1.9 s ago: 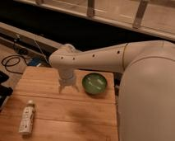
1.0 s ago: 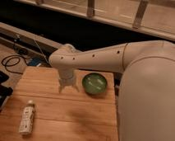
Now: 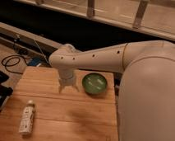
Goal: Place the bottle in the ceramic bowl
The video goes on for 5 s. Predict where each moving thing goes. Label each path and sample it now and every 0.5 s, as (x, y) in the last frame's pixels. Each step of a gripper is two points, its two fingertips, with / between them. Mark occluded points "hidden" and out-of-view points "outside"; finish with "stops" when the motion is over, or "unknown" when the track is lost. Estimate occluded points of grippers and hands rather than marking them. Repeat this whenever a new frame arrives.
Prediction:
robot's right gripper: (61, 94)/(78, 92) (64, 89)/(80, 87) (75, 82)/(91, 81) (69, 85)/(85, 83) (56, 95)/(73, 90) (57, 95)/(73, 90) (36, 101)/(55, 94) (14, 103)/(33, 94) (14, 103)/(33, 94) (20, 111)/(38, 104) (17, 119)/(35, 111)

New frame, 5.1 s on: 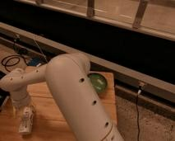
white labeled plastic bottle: (27, 119) (25, 119) (22, 119) (18, 110) (24, 92) (33, 89) (36, 86) (51, 76) (69, 75) (76, 76) (81, 76)
robot's right gripper: (17, 120)/(35, 112) (17, 119)/(30, 113) (20, 116)/(22, 115) (15, 107)/(16, 106) (20, 89)/(22, 88) (34, 82)/(35, 82) (34, 82)/(35, 81) (49, 70)/(50, 70) (70, 69)/(71, 69) (74, 70)/(75, 70) (73, 66)/(74, 66)

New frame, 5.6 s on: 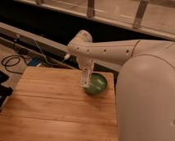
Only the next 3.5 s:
white labeled plastic bottle: (86, 76) (89, 79) (92, 81) (92, 81) stops
robot's right gripper: (86, 70)/(87, 70) (94, 75)/(95, 75) (96, 77)/(97, 77) (94, 77)/(95, 77) (94, 77)/(95, 77) (94, 77)/(96, 78) (89, 75)/(100, 79) (87, 74)/(103, 80)

